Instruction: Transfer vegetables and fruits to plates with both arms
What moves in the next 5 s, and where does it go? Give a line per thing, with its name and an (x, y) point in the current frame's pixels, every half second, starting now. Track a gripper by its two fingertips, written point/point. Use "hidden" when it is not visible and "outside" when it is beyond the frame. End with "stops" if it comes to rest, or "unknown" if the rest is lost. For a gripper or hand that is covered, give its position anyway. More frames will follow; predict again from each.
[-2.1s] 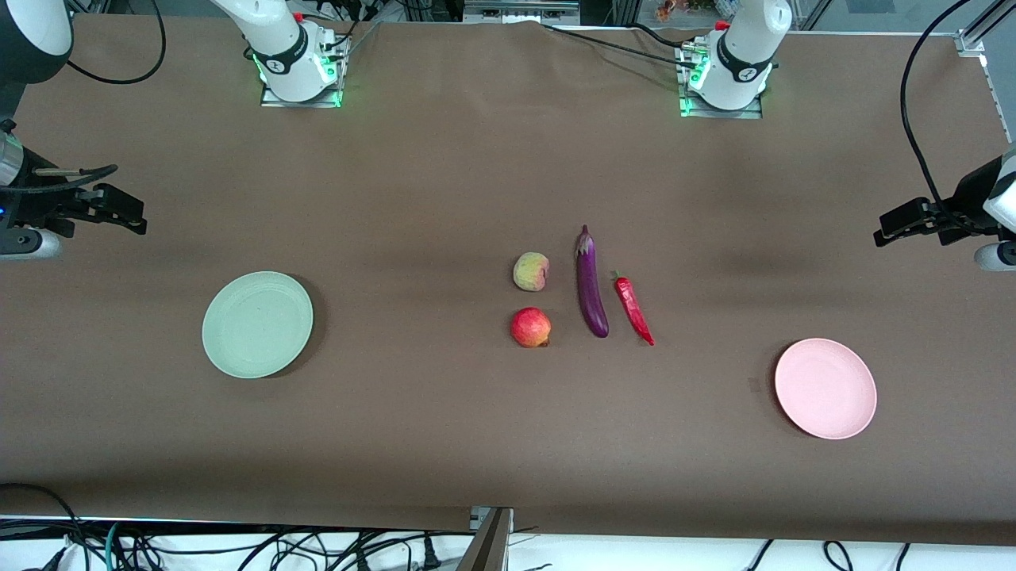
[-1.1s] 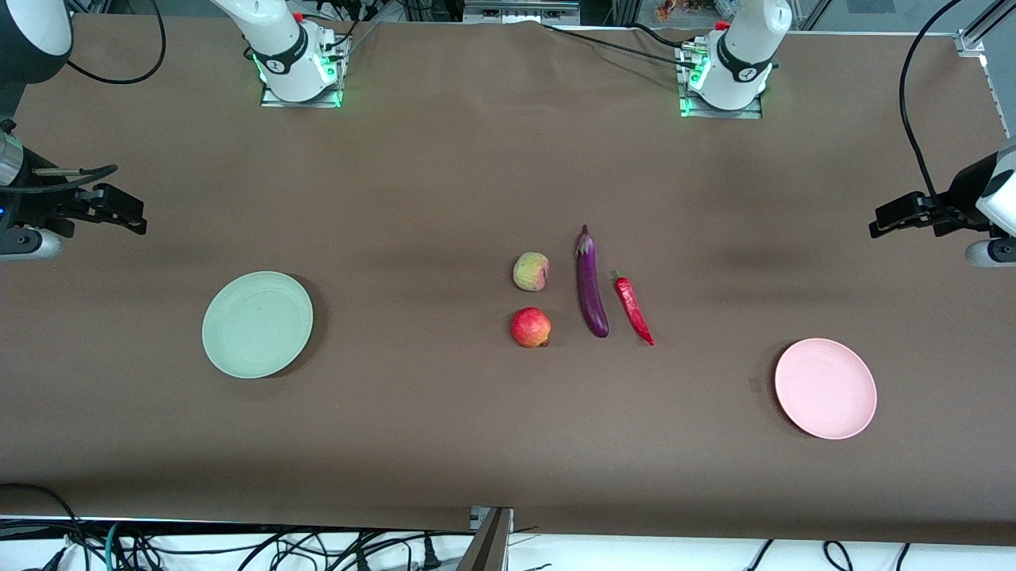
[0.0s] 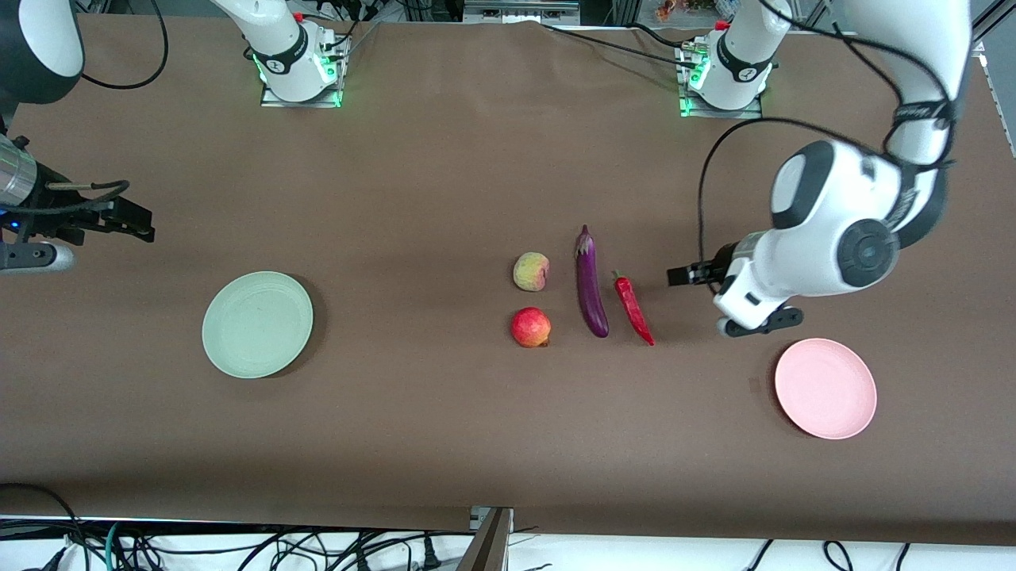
red chili pepper: (633, 309) (633, 309) (636, 309) (638, 308) (700, 316) (788, 329) (836, 368) (821, 394) (808, 395) stops
yellow-pink peach: (530, 271) (530, 271) (530, 271) (530, 271) (530, 271) (530, 271) (530, 271) (530, 271) (530, 271) (524, 270) (479, 270)
robot's left gripper: (673, 275)/(719, 268) (641, 309)/(682, 298) (623, 303)/(657, 293) (627, 296)/(639, 292) (650, 304)/(660, 301) (777, 315)/(789, 313) (838, 355)/(850, 356) (814, 380)/(831, 382) (814, 386)/(858, 389) (821, 370)/(866, 371) (736, 314)/(781, 313)
robot's right gripper: (85, 239)/(149, 237) (108, 251)/(169, 247) (150, 267)/(208, 261) (236, 278)/(290, 276) (361, 275)/(411, 280) (447, 274)/(491, 285) (501, 266)/(542, 274) (509, 264)/(549, 271) (509, 267)/(549, 273) (514, 271)/(543, 275) (465, 269)/(498, 272)

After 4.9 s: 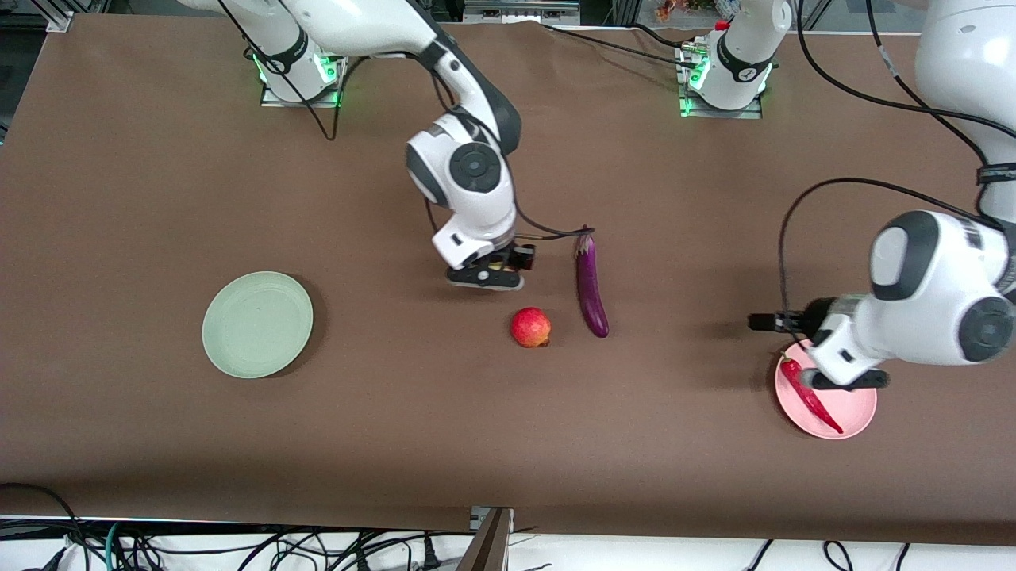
yellow-pink peach: (502, 265) (367, 296) (322, 306) (279, 315) (235, 325) stops
purple eggplant: (591, 284) (591, 284) (601, 289) (612, 294) (623, 300) (720, 314) (820, 328) (876, 342) (846, 354) (826, 359) (821, 360)
robot's left gripper: (755, 321)/(800, 321) (635, 301)/(678, 297) (574, 290)/(615, 286) (580, 293)/(606, 291) (615, 316)/(631, 312) (719, 323)/(737, 319) (824, 332)/(842, 330) (868, 356)/(885, 357) (831, 368)/(847, 368) (823, 374)/(866, 375) (863, 328)/(918, 328)
robot's right gripper: (485, 270)/(516, 273) (349, 291)/(385, 286) (240, 320)/(273, 310) (208, 330)/(239, 319) (214, 333)/(247, 321) (238, 339)/(281, 324) (380, 323)/(426, 323) (450, 336)/(493, 341) (490, 322)/(532, 325) (502, 327)/(544, 331) (509, 328)/(551, 331)

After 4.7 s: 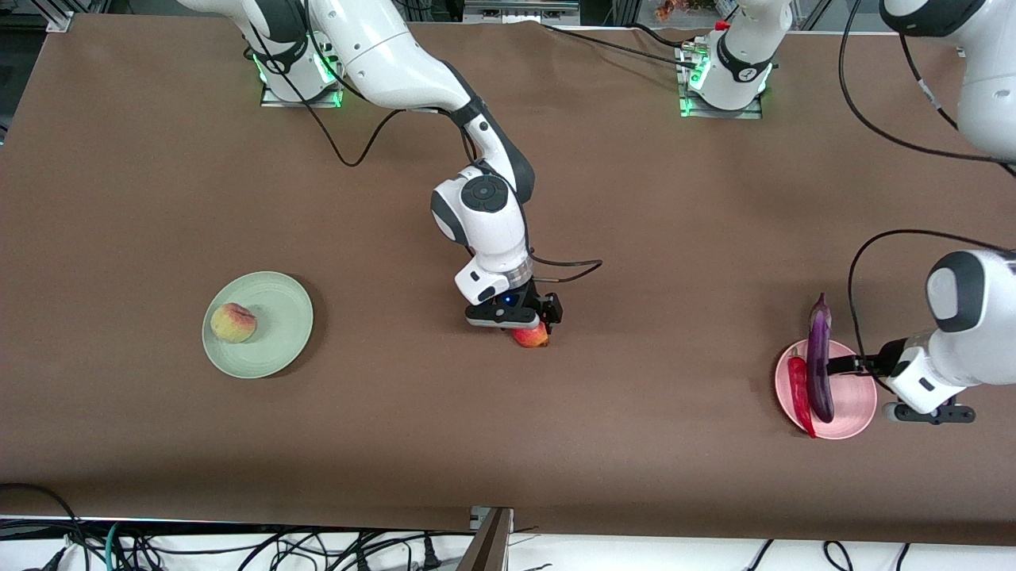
red pomegranate: (530, 328) (532, 328) (534, 327) (518, 326) (477, 324) (381, 321) (288, 318) (273, 313) stops
robot's left gripper: (832, 368)/(877, 370) (870, 297)/(930, 295) (867, 278)/(921, 271) (876, 260)/(932, 254) (882, 227)/(943, 225) stops
robot's right gripper: (506, 328)/(548, 331) (509, 330)/(551, 332) (512, 333)/(550, 333) (516, 330)/(552, 330) (454, 330)/(494, 328) (332, 335)/(372, 321) (261, 329)/(298, 312) (254, 323)/(290, 309) (253, 326)/(290, 313) (245, 331)/(289, 315) (216, 322)/(263, 304)

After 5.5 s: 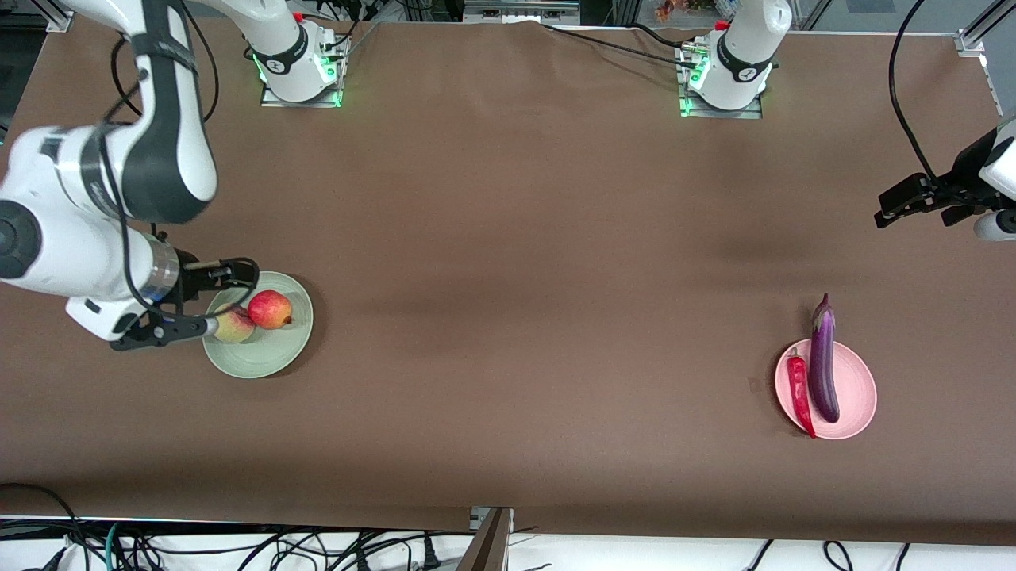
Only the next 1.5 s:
robot's right gripper: (198, 295)/(251, 285) (160, 227)/(215, 220) (103, 189)/(164, 185) (104, 168)/(166, 164)

